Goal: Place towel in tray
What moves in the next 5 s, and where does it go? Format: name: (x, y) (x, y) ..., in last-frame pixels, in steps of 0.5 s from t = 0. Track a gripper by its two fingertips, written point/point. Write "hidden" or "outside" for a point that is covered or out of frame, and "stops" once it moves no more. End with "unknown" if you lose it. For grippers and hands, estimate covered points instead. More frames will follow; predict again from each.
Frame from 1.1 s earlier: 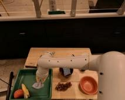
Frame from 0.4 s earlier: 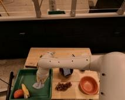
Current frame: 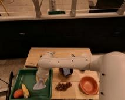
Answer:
robot's right gripper: (47, 86)/(32, 83) (47, 85)/(32, 82) (47, 84)/(32, 81) (47, 84)/(32, 81) (47, 84)/(32, 81) (47, 83)/(32, 81) (47, 83)/(33, 80) stops

